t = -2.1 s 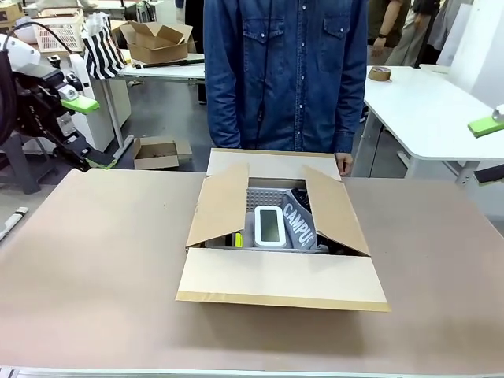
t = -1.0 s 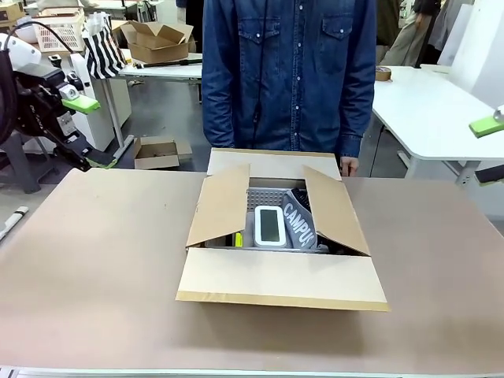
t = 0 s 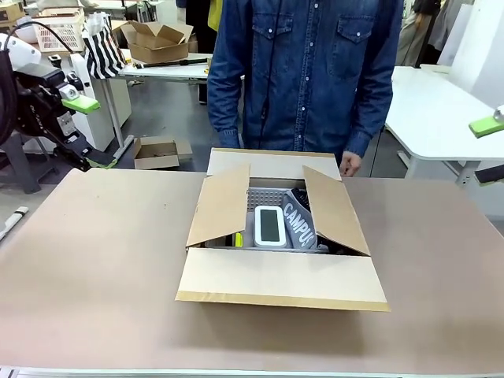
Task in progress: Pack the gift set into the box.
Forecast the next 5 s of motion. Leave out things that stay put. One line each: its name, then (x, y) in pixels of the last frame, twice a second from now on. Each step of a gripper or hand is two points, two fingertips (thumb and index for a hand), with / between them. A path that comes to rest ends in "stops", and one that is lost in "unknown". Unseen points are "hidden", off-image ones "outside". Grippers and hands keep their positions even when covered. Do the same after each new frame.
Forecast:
hand on the left: outside (198, 150)/(197, 158) (210, 173)/(211, 188) (201, 187)/(212, 200) (173, 205)/(198, 221) (189, 224)/(194, 254) (215, 219)/(193, 245) (226, 191)/(196, 198) (238, 176)/(211, 183) (241, 176)/(217, 192) (240, 176)/(216, 193)
hand on the right: (343, 172)/(348, 176) (343, 170)/(349, 174) (333, 173)/(330, 180) (329, 176)/(327, 187) (319, 179)/(328, 192) (305, 180)/(325, 194) (294, 179)/(307, 195) (302, 203)/(320, 224) (311, 204)/(330, 224) (310, 188)/(325, 203) (310, 182)/(323, 193)

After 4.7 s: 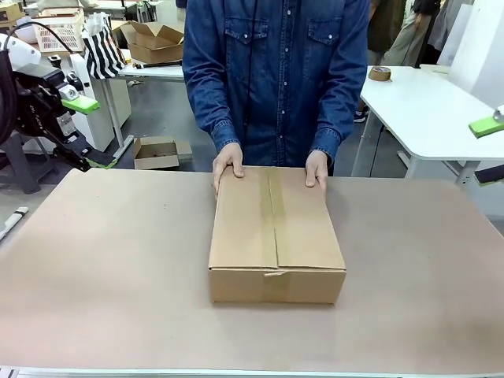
hand on the right: (310, 185)/(324, 198) (310, 180)/(322, 189) stops
robot's left gripper: (93, 112)/(112, 162) (93, 112)/(112, 162) (93, 112)/(112, 162) (94, 113)/(113, 162) (163, 181)/(180, 181) (188, 189)/(200, 174) (228, 173)/(226, 148) (237, 199)/(233, 173) (244, 214)/(244, 185) (241, 236)/(242, 211) (243, 239)/(244, 213)
robot's right gripper: (477, 179)/(470, 132) (477, 179)/(470, 132) (474, 180)/(466, 134) (475, 180)/(466, 134) (385, 170)/(378, 167) (358, 147)/(357, 157) (330, 133)/(327, 157) (317, 149)/(316, 174) (300, 201)/(304, 223) (295, 211)/(298, 231) (295, 215)/(298, 237)

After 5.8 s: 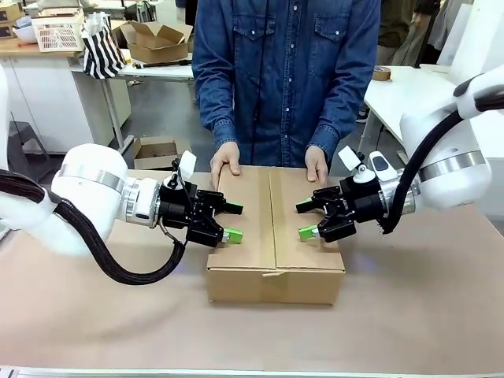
brown tape roll: (380, 73) (380, 73) (380, 73) (380, 73) (403, 72) (368, 63) (317, 80) (281, 107) (285, 116) (282, 123) (278, 148)
hand on the left: (237, 173)/(215, 189) outside outside (313, 167)/(306, 176) (351, 132)/(346, 145) (363, 70)/(361, 82) (313, 70)/(316, 80) (266, 85)/(273, 90) (268, 95)/(269, 99) (280, 199)/(267, 205) (285, 284)/(275, 290)
hand on the right: (312, 180)/(323, 188) (328, 159)/(336, 165) (344, 137)/(350, 142) (376, 71)/(384, 72) (399, 66)/(411, 66) (370, 61)/(371, 70) (323, 75)/(319, 92) (287, 88)/(289, 110) (288, 91)/(294, 115) (277, 106)/(292, 125) (274, 139)/(289, 154)

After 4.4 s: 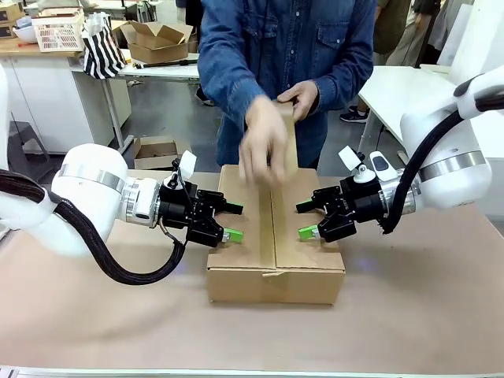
brown tape roll: (283, 117) (278, 147) (276, 150) (275, 149) (276, 147) (276, 147) (272, 147) (272, 147) (278, 148) (292, 151) (312, 158)
hand on the left: (280, 178)/(265, 183) (280, 285)/(272, 291) (304, 280)/(286, 287) (318, 271)/(286, 293) (305, 271)/(277, 296) (283, 245)/(266, 269) (275, 190)/(262, 201) (270, 159)/(258, 162) (269, 164)/(257, 168) (266, 168)/(257, 175) outside
hand on the right: (278, 98)/(293, 118) (274, 138)/(290, 154) (272, 143)/(287, 158) (274, 140)/(286, 155) (275, 136)/(287, 150) (275, 139)/(287, 150) (272, 146)/(281, 154) (270, 151)/(279, 157) (276, 150)/(285, 155) (291, 152)/(301, 155) (310, 159)/(320, 161)

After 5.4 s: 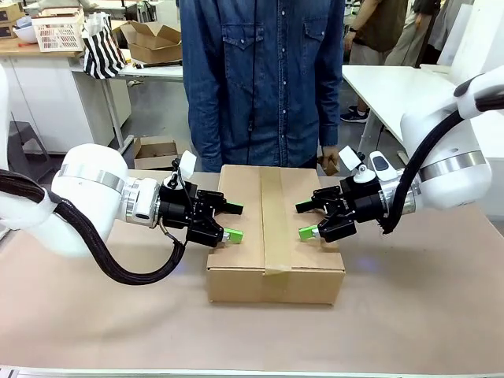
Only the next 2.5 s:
brown tape roll: (328, 164) (333, 160) (333, 162) (326, 173) stops
hand on the right: (324, 165)/(335, 165) (333, 162)/(342, 163) (334, 164)/(342, 166) (323, 174)/(333, 176) stops
robot's left gripper: (243, 237)/(244, 211) (243, 237)/(244, 211) (243, 237)/(244, 211) (244, 234)/(244, 210) (220, 206)/(219, 203) (160, 172)/(162, 182)
robot's right gripper: (294, 212)/(298, 234) (294, 212)/(298, 234) (294, 212)/(298, 234) (295, 210)/(298, 230) (315, 192)/(311, 191) (381, 178)/(385, 163)

